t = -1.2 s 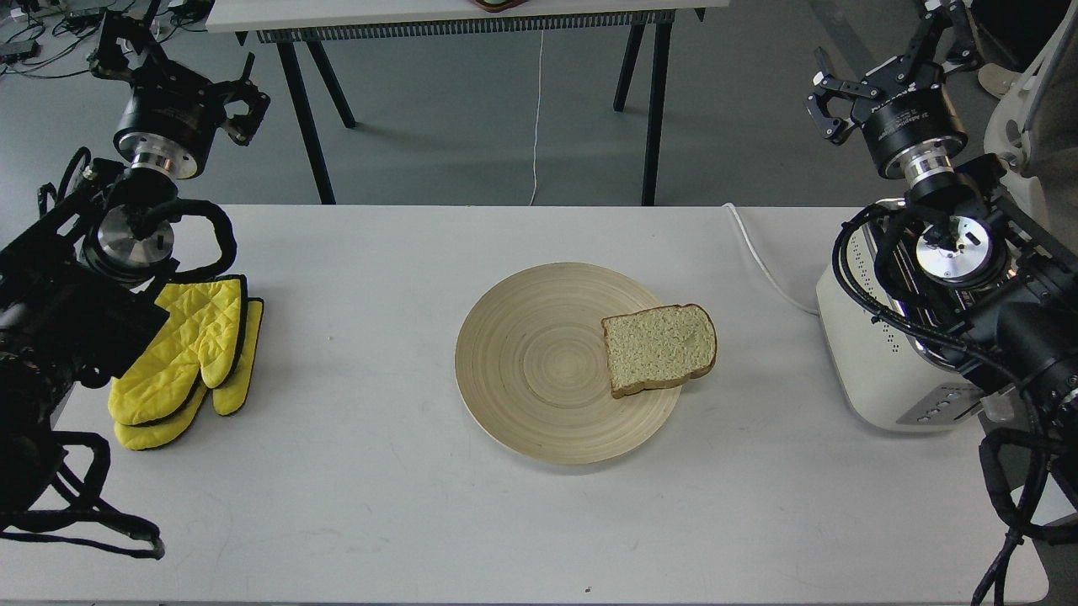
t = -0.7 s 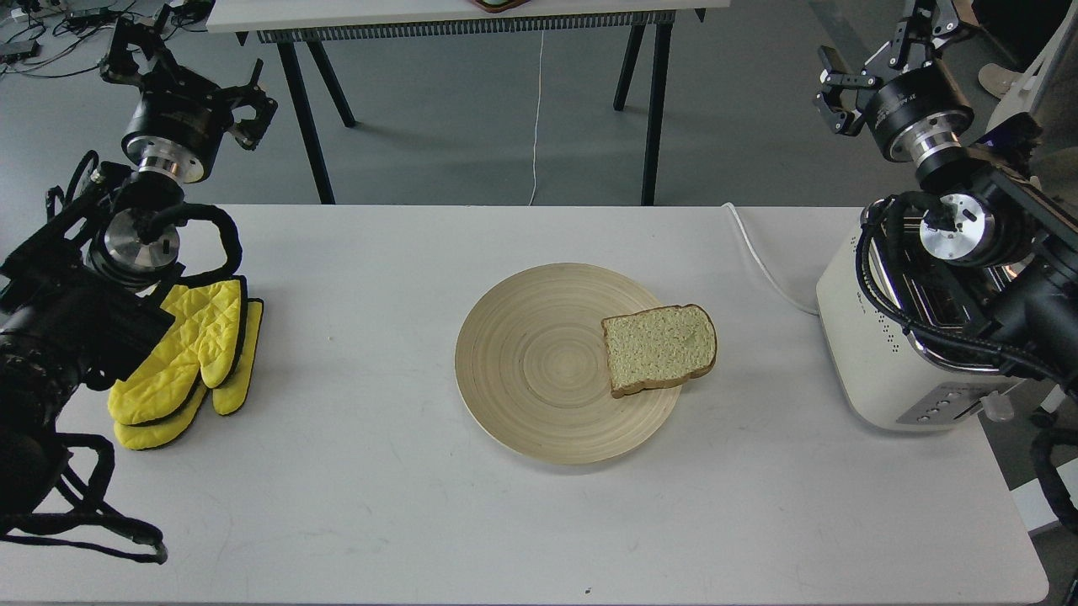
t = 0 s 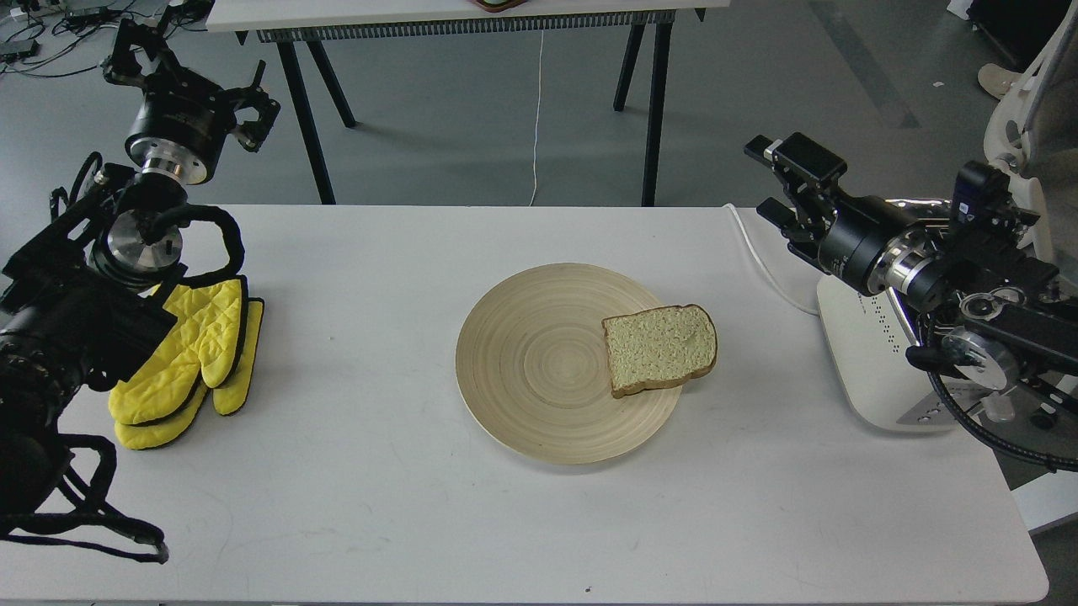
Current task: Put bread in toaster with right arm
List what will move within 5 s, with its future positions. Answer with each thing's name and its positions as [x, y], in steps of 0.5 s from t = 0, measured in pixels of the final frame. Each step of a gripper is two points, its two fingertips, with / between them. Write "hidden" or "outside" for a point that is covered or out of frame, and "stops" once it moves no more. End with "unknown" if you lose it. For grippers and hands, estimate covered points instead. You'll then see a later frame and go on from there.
slice of bread: [659, 348] [659, 348] [659, 348] [670, 336] [699, 305] [885, 218] [993, 232] [986, 254] [973, 250] [970, 241] [942, 268]
robot's right gripper: [755, 152]/[765, 204] [733, 261]/[753, 297] [711, 308]/[727, 334] [697, 332]/[702, 340] [723, 296]/[723, 296] [954, 175]/[955, 175] [1064, 219]/[1065, 219] [1046, 224]/[1048, 225] [1020, 215]/[1021, 215] [1014, 209]/[1021, 211] [964, 199]/[1027, 218]

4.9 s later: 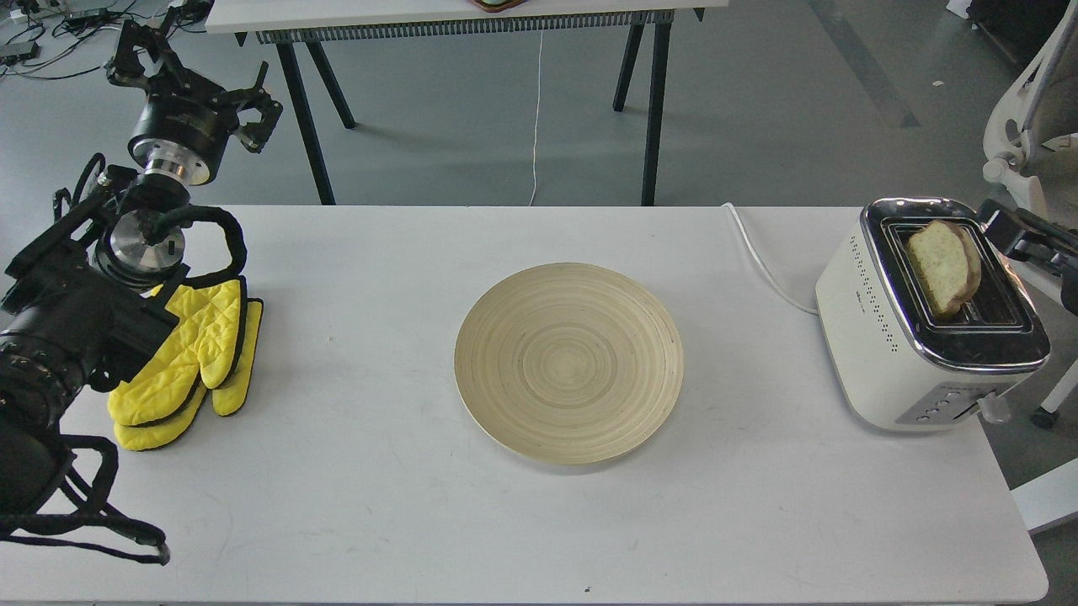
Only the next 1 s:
robot's right gripper: [978, 209]/[1042, 227] [1026, 23]/[1030, 97] outside/[923, 29]

